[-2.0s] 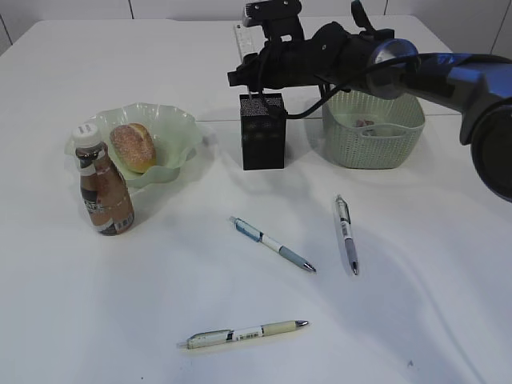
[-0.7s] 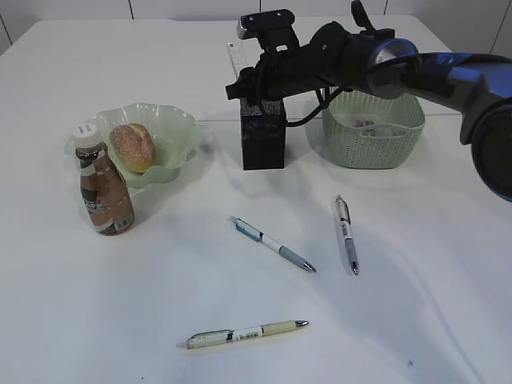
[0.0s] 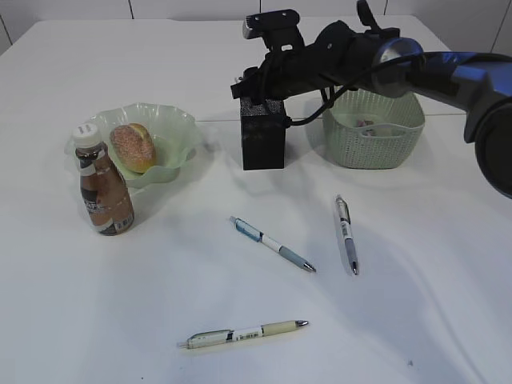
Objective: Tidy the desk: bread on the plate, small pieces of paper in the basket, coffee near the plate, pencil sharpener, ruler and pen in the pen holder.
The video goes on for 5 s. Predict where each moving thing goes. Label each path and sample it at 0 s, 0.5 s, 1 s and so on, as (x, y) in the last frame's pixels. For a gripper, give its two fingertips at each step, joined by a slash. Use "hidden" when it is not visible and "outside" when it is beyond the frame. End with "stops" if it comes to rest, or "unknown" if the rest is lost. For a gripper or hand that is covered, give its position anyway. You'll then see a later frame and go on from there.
robot's right gripper: (241, 91)/(258, 86) (242, 54)/(260, 49) (257, 68)/(276, 63) (300, 90)/(322, 87) (318, 103)/(343, 103) (341, 179)/(367, 179) (356, 182)/(383, 180) (341, 204)/(367, 206) (336, 220)/(361, 221) (334, 227)/(358, 228) (333, 235)/(358, 236)

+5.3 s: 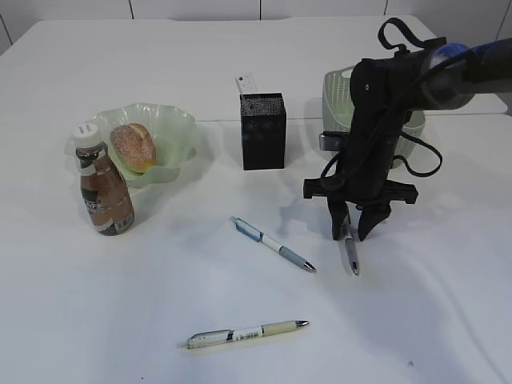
grey and white pen: (347, 234) (353, 235) (357, 235) (340, 193) (324, 150) (308, 108) (285, 54) (273, 30) (271, 37) (271, 63) (266, 85)
robot's right gripper: (335, 235)/(358, 236) (347, 235)/(356, 235) (351, 234)/(358, 234) (339, 192)/(346, 192) (322, 143)/(329, 142) (302, 109)/(309, 108) (280, 52)/(287, 51) (269, 30)/(276, 28) (270, 45)/(277, 44) (268, 68)/(274, 66) (267, 83)/(273, 81)

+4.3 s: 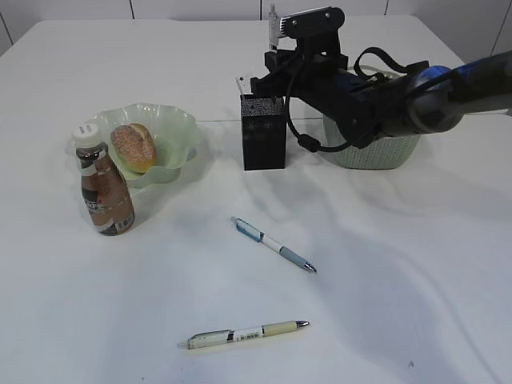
grey and white pen: (274, 54) (268, 75) (263, 97) (258, 118) stops
robot's right gripper: (270, 60)/(276, 59) (266, 75)/(271, 73) (266, 89)/(277, 85) (269, 107)/(288, 100) (290, 94)/(311, 87) (291, 127)/(313, 118) (266, 200)/(284, 186) (265, 239)/(279, 223) (245, 212)/(260, 196) (245, 221)/(260, 206) (253, 223)/(269, 208)

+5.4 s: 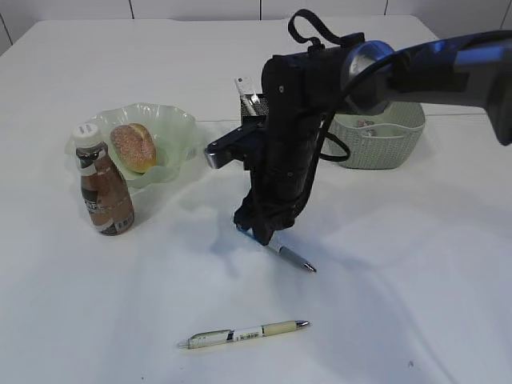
blue and white pen: (273, 244) (273, 244) (273, 244) (273, 244) (273, 244) (273, 244) (273, 244) (271, 240) (260, 222) (250, 204) (238, 129)
robot's right gripper: (260, 240)/(275, 225) (261, 242)/(276, 228) (258, 238)/(273, 223) (259, 244)/(275, 230) (259, 244)/(275, 230) (256, 251)/(272, 236) (265, 259)/(280, 245) (270, 256)/(279, 247) (263, 251)/(269, 248) (247, 215)/(253, 212) (236, 133)/(243, 130)

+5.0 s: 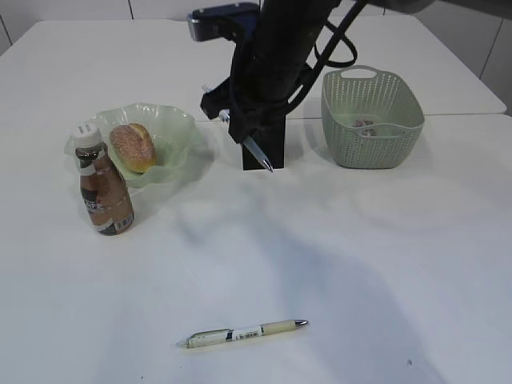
blue and white pen: (238, 129) (243, 96) (242, 46) (250, 49) (258, 52) (265, 60) (264, 72) (264, 74) (265, 122) (265, 122) hidden
robot's right gripper: (236, 133)/(243, 130) (242, 104)/(249, 101) (243, 52)/(250, 49) (254, 48)/(261, 45) (247, 46)/(254, 44) (262, 72)/(269, 70) (262, 82)/(269, 80) (261, 83)/(270, 80) (260, 83)/(271, 79) (255, 83)/(269, 78) (264, 104)/(278, 99)

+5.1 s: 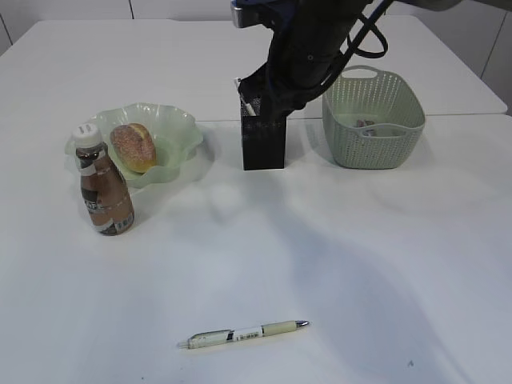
robot's right gripper: (265, 122)/(280, 116) (243, 151)/(257, 143) (202, 190)/(213, 176) (256, 236)/(261, 218) (237, 316)/(240, 276) (207, 329)/(209, 283) (224, 335)/(216, 293) (223, 330)/(214, 289) (219, 332)/(212, 292) (219, 336)/(212, 295) (222, 334)/(216, 294)

